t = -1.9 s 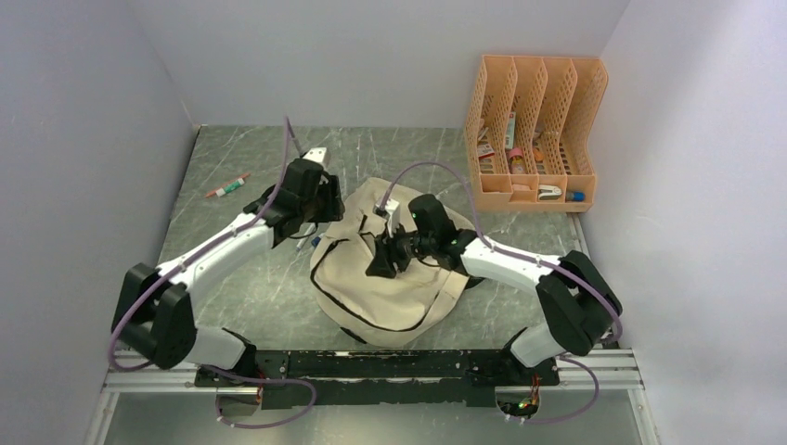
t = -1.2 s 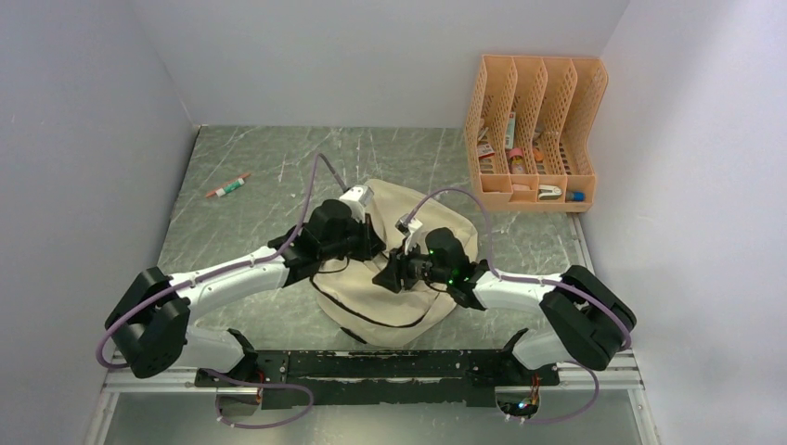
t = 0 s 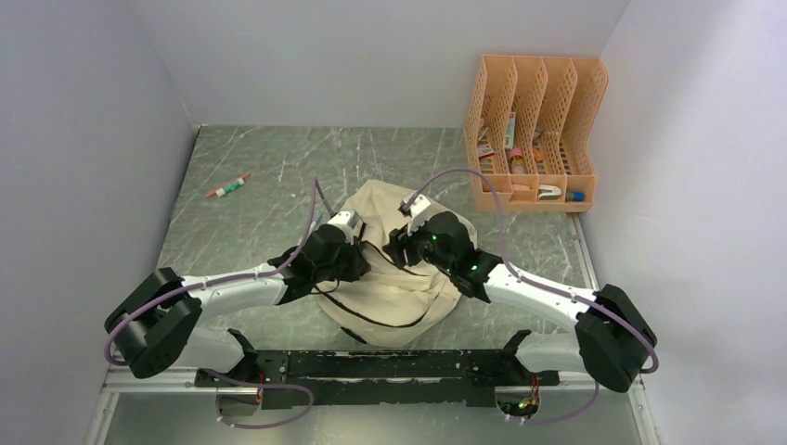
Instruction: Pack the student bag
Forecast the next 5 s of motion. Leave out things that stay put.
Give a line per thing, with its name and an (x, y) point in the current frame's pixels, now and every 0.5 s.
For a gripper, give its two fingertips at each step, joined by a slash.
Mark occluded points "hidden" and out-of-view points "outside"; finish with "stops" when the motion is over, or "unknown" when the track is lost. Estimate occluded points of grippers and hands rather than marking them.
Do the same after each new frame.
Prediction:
beige backpack: (392, 262) (392, 262) (392, 262) (392, 262) (393, 255) (394, 248) stops
robot's left gripper: (370, 266)/(370, 266) (369, 266)/(369, 266) (369, 266)/(369, 266) (369, 266)/(369, 266) (377, 252)/(377, 252) (379, 231)/(379, 231) (373, 219)/(373, 219) (326, 219)/(327, 219) (291, 214)/(304, 211) (286, 213)/(302, 211) (295, 220)/(311, 219)
robot's right gripper: (383, 247)/(397, 235) (376, 261)/(388, 246) (384, 253)/(389, 247) (385, 231)/(385, 231) (394, 205)/(394, 205) (398, 187)/(398, 187) (398, 191)/(398, 191) (396, 196)/(396, 196) (395, 200)/(395, 200) (394, 203)/(394, 203) (394, 207)/(394, 207)

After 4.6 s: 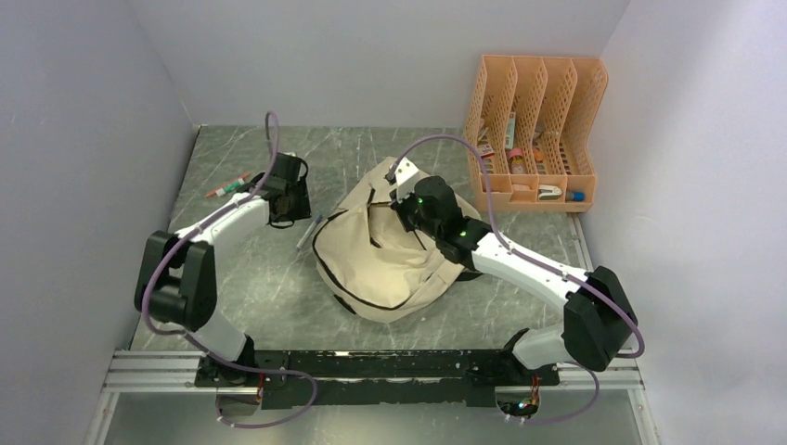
white pen with pale blue cap: (309, 232) (309, 232) (307, 232) (305, 232) (304, 225) (304, 214) (305, 216) (306, 220) stops
robot's left gripper: (289, 216)/(305, 214) (297, 222)/(313, 221) (298, 227)/(313, 227) (302, 230)/(312, 231) (304, 230)/(305, 230) (310, 191)/(310, 191) (297, 205)/(308, 204) (291, 212)/(310, 209) (296, 215)/(312, 212) (301, 216)/(311, 214) (303, 217)/(305, 216)

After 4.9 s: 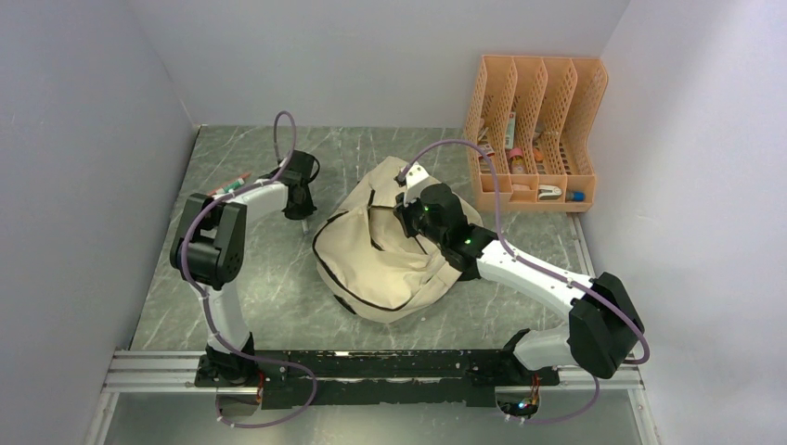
white pen with pale blue cap: (304, 221) (308, 222) (330, 216) (363, 236) (386, 237) hidden hidden hidden (418, 225) stops
robot's left gripper: (302, 217)/(305, 216) (298, 217)/(301, 216) (317, 213)/(319, 212) (365, 246)/(367, 246) (385, 242)/(387, 242) (406, 219)/(408, 219) (404, 219)/(413, 218) (367, 215)/(376, 216) (312, 205)/(322, 204) (307, 222)/(322, 222) (311, 220)/(329, 222)
robot's right gripper: (394, 211)/(394, 211) (394, 211)/(394, 211) (397, 208)/(397, 208) (398, 205)/(398, 205) (399, 205)/(399, 205) (397, 206)/(397, 206) (400, 204)/(400, 204) (400, 206)/(400, 206) (409, 207)/(409, 207) (433, 200)/(433, 200) (436, 200)/(436, 200)

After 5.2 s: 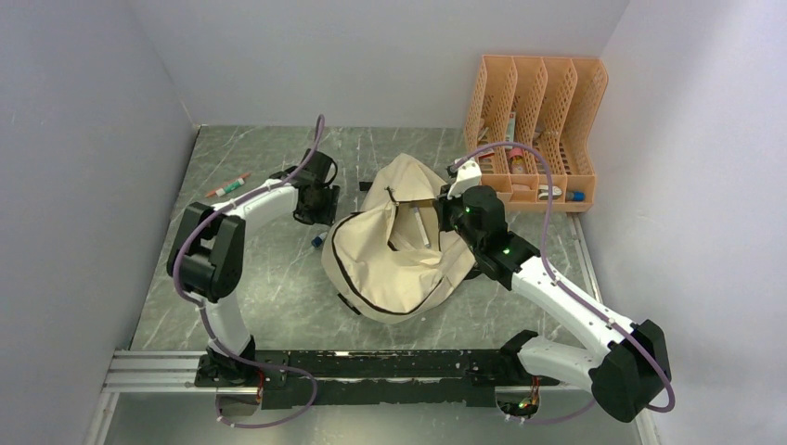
small blue and grey item: (318, 240) (318, 240) (315, 241) (315, 241) hidden hidden (392, 236) (401, 230) hidden (419, 244) (421, 245)
robot's left gripper: (313, 222)/(331, 224) (312, 232)/(327, 234) (313, 239)/(322, 240) (315, 238)/(320, 238) (315, 208)/(320, 208) (362, 208)/(367, 210) (392, 239)/(396, 241) (403, 226)/(408, 227) (401, 223)/(412, 225) (368, 204)/(379, 205) (268, 164)/(287, 156)
robot's right gripper: (435, 200)/(435, 200) (434, 201)/(434, 201) (434, 201)/(434, 201) (433, 202)/(433, 202) (426, 206)/(426, 206) (422, 207)/(422, 207) stops

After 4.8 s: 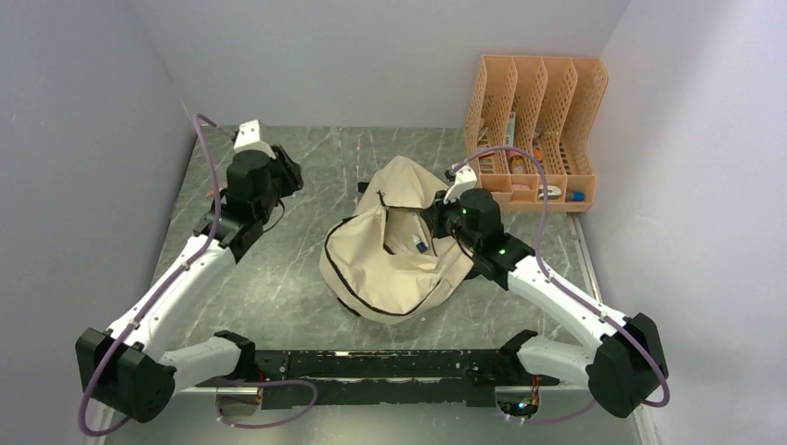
green and white glue stick: hidden hidden (230, 187) (230, 187) (230, 187) (230, 187) (230, 189) (233, 198) (248, 204) (277, 197) (281, 196)
robot's left gripper: (286, 170)/(300, 166) (239, 170)/(255, 154) (237, 189)/(243, 166) (234, 195)/(234, 175) (237, 199)/(236, 181) (235, 197)/(234, 181) (235, 195)/(235, 185) (237, 205)/(237, 197) (252, 212)/(254, 206) (282, 202)/(287, 200) (285, 202)/(290, 200)

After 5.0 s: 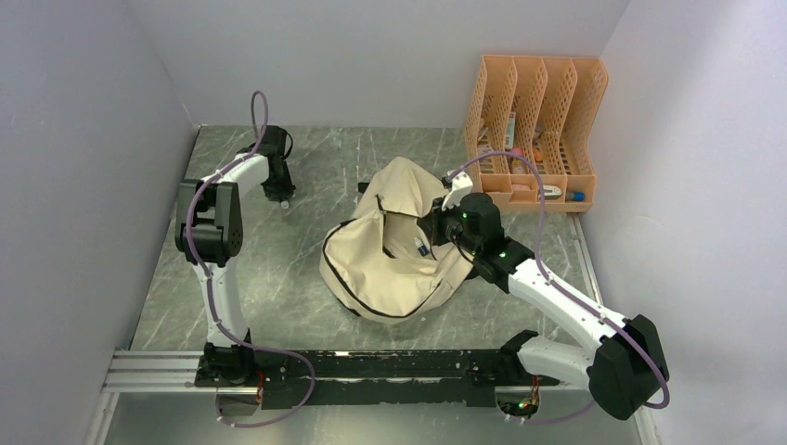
green and white glue stick: (282, 195) (282, 195) hidden (327, 171) (372, 211) (410, 247) (414, 231) (416, 228) (416, 236) stops
robot's left gripper: (285, 202)/(290, 200) (284, 202)/(292, 201) (289, 207)/(293, 207) (317, 176)/(320, 177) (386, 220)/(387, 221) (409, 253)/(411, 254) (417, 233)/(419, 233) (421, 225)/(429, 224) (412, 225)/(421, 225) (343, 196)/(355, 195) (268, 172)/(283, 159)
robot's right gripper: (419, 220)/(419, 220) (419, 220)/(419, 220) (419, 220)/(419, 220) (422, 214)/(422, 214) (425, 206)/(425, 206) (429, 202)/(429, 202) (429, 201)/(429, 201) (424, 204)/(424, 204) stops

